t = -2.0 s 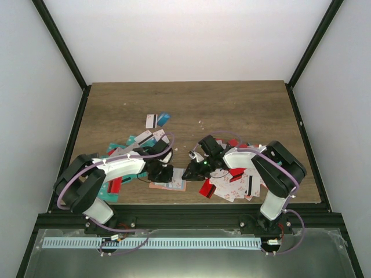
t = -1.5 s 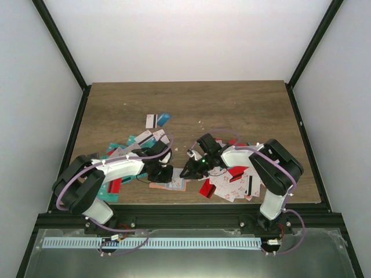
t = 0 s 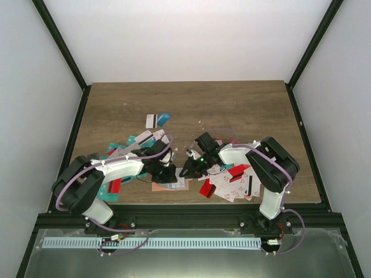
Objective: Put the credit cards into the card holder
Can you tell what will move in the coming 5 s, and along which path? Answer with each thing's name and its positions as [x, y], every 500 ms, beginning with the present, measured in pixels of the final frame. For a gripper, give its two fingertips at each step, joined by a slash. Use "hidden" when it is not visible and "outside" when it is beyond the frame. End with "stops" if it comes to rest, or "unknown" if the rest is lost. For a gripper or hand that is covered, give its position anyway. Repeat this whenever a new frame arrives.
white floral credit card: [178, 179] [172, 179] [166, 179] stops
robot's left gripper: [176, 181]/[177, 181] [172, 173]/[173, 173] [158, 172]/[161, 171] [147, 173]/[155, 171] [152, 170]/[164, 167] [179, 162]/[188, 162] [196, 164]/[201, 165] [198, 168]/[200, 168] [199, 169]/[201, 169] [200, 169]/[201, 169] [196, 166]/[199, 167]
robot's right gripper: [180, 176]/[184, 177] [177, 176]/[180, 177] [163, 176]/[169, 177] [143, 161]/[151, 162] [164, 154]/[179, 153] [208, 158]/[226, 164] [213, 156]/[227, 162] [211, 161]/[223, 167] [210, 162]/[219, 166] [213, 165]/[215, 167] [213, 165]/[214, 165]

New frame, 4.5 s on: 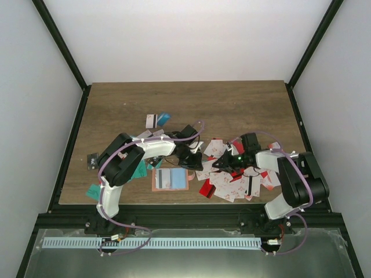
white floral credit card: [210, 166] [209, 165] [196, 160] [182, 166] [176, 172] [173, 171] [171, 168] [169, 174] [166, 178] stops
robot's left gripper: [200, 169]/[202, 169] [196, 164]/[198, 164] [174, 141]/[183, 143] [165, 144]/[172, 152] [167, 159]/[171, 167] [172, 165]/[174, 170] [173, 165]/[173, 165] [168, 169]/[168, 169] [166, 174]/[166, 174] [169, 173]/[169, 173] [169, 173]/[169, 172]
robot's right gripper: [213, 165]/[215, 167] [213, 164]/[214, 164] [199, 158]/[199, 158] [190, 169]/[190, 169] [181, 172]/[181, 172] [178, 170]/[178, 170] [177, 172]/[179, 161] [183, 167]/[193, 160] [182, 172]/[191, 170] [185, 176]/[191, 176] [186, 178]/[191, 179]

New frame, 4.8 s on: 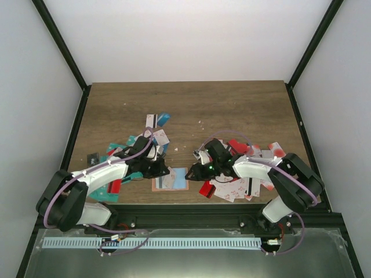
white floral credit card: [169, 178] [169, 178] [170, 177] [171, 176] [172, 176] [174, 176] [176, 176] stops
robot's left gripper: [169, 173]/[169, 173] [169, 173]/[169, 172] [167, 172]/[168, 172] [171, 170]/[171, 170] [171, 172]/[172, 172] [171, 172]/[172, 172] [173, 172]/[174, 172] [175, 174]/[176, 174] [170, 175]/[177, 173] [171, 176]/[173, 176] [171, 180]/[171, 180]
robot's right gripper: [186, 177]/[191, 178] [187, 181]/[191, 181] [187, 181]/[190, 181] [186, 181]/[189, 181] [186, 181]/[188, 181] [186, 181]/[188, 181] [186, 181]/[188, 181] [186, 181]/[188, 182] [186, 179]/[189, 180] [182, 174]/[189, 174] [180, 172]/[187, 173]

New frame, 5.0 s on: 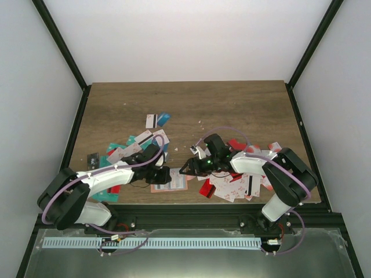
white floral credit card: [177, 179] [177, 179] [177, 179] [177, 179] [177, 179] [167, 179] [163, 180] stops
robot's left gripper: [171, 180]/[171, 180] [171, 182]/[171, 182] [172, 182]/[173, 182] [172, 182]/[173, 182] [169, 180]/[169, 180] [157, 173]/[158, 173] [149, 168]/[157, 167] [150, 157]/[169, 154] [173, 153]/[189, 153] [196, 142]/[207, 141] [205, 141]/[214, 140]
robot's right gripper: [180, 172]/[187, 173] [180, 174]/[187, 176] [177, 174]/[184, 176] [175, 175]/[181, 176] [175, 177]/[181, 179] [163, 170]/[169, 171] [155, 160]/[161, 158] [195, 144]/[213, 146] [213, 152]/[231, 160] [220, 149]/[234, 159] [218, 146]/[230, 155]

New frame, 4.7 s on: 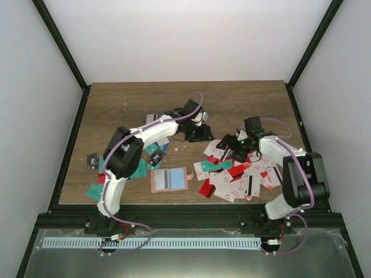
white floral credit card: [214, 149] [215, 150] [216, 151] [217, 153] [219, 155] [215, 152] [214, 149] [214, 150] [215, 155] [215, 166] [215, 162]
robot's left gripper: [202, 139]/[212, 139] [205, 145]/[213, 144] [209, 149]/[216, 149] [211, 157]/[218, 157] [206, 160]/[214, 160] [199, 142]/[206, 141] [204, 140]/[208, 139] [208, 139]/[208, 139] [210, 144]/[210, 144] [210, 156]/[210, 156] [210, 151]/[210, 151]
robot's right gripper: [217, 147]/[230, 156] [218, 144]/[230, 153] [217, 147]/[224, 153] [221, 154]/[221, 155] [224, 157]/[224, 157] [220, 154]/[220, 154] [219, 152]/[219, 152] [218, 153]/[219, 153] [218, 152]/[222, 155] [220, 156]/[232, 163] [218, 158]/[224, 162]

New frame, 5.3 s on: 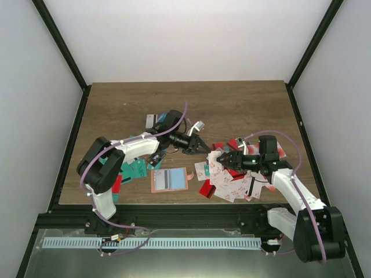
white floral credit card: [215, 162] [214, 162] [214, 155] [213, 148] [207, 147] [192, 151] [170, 160] [168, 168] [167, 176] stops
robot's left gripper: [210, 151]/[210, 151] [210, 151]/[210, 151] [201, 139]/[206, 138] [197, 145]/[200, 144] [201, 144]/[201, 144] [188, 145]/[188, 145] [162, 167]/[162, 166] [161, 174]/[161, 174] [162, 177]/[162, 177] stops
robot's right gripper: [217, 159]/[221, 162] [218, 161]/[218, 161] [218, 156]/[218, 157] [216, 147]/[216, 147] [210, 146]/[210, 146] [208, 146]/[210, 148] [190, 167]/[196, 169] [184, 173]/[190, 174] [185, 176]/[191, 177] [186, 179]/[191, 180] [185, 179]/[191, 180]

